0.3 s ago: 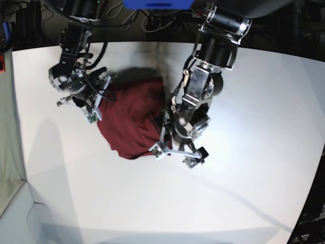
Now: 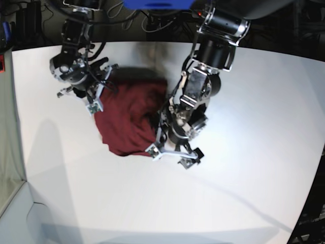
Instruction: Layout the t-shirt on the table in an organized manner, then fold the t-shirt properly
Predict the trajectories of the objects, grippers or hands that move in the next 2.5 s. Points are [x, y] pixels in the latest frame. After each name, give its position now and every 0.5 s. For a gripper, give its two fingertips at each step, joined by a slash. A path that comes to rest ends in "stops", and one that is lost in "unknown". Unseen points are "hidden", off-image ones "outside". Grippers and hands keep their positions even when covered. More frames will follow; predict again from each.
robot's left gripper: [177, 151]/[160, 127] [196, 170]/[174, 147] [244, 121]/[244, 121] [258, 45]/[258, 45] outside outside
robot's right gripper: [101, 93]/[96, 95] [91, 93]/[86, 95] [40, 68]/[39, 68] [31, 30]/[30, 30] outside outside

